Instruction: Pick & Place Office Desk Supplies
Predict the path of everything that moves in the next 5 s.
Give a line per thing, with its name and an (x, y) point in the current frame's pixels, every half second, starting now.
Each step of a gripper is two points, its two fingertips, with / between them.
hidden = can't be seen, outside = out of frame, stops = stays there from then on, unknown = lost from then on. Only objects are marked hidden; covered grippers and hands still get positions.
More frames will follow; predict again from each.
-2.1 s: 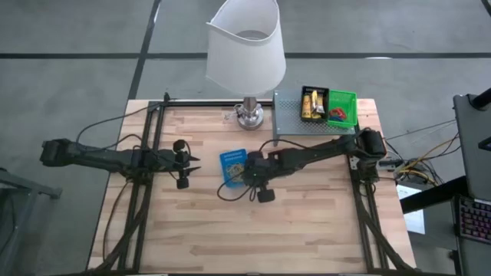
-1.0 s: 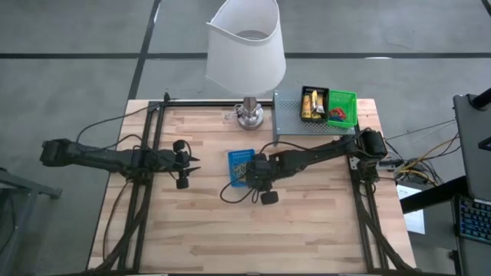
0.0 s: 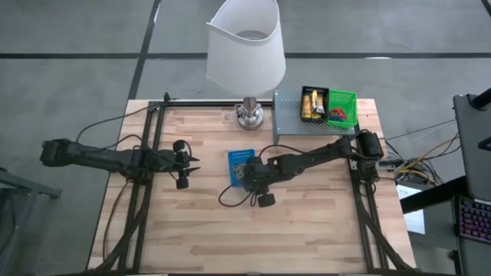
blue basket of rubber bands: (242, 168) (239, 169) (240, 169) (253, 150) (266, 132) (279, 113) (284, 102) stops
robot's right gripper: (250, 190)/(249, 185) (250, 186)/(249, 185) (250, 183)/(250, 183) (260, 172)/(260, 171) (276, 152)/(276, 152) (285, 133)/(285, 132) (290, 118)/(290, 118) (290, 113)/(290, 113) (292, 117)/(292, 117) stops

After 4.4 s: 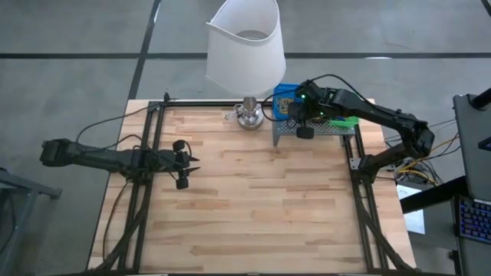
robot's right gripper: (292, 118)/(292, 117) (291, 118)/(292, 114) (287, 119)/(287, 116) (282, 134)/(282, 130) (286, 148)/(286, 144) (305, 146)/(306, 143) (318, 146)/(318, 142) (315, 150)/(315, 147) (311, 154)/(312, 150) stops

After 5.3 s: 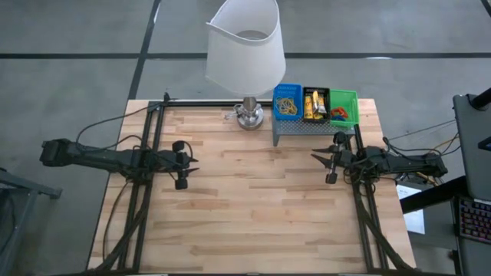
robot's left gripper: (198, 162)/(199, 169) (205, 157)/(205, 164) (200, 162)/(200, 169) (199, 164)/(198, 171) (196, 173)/(193, 180) stops

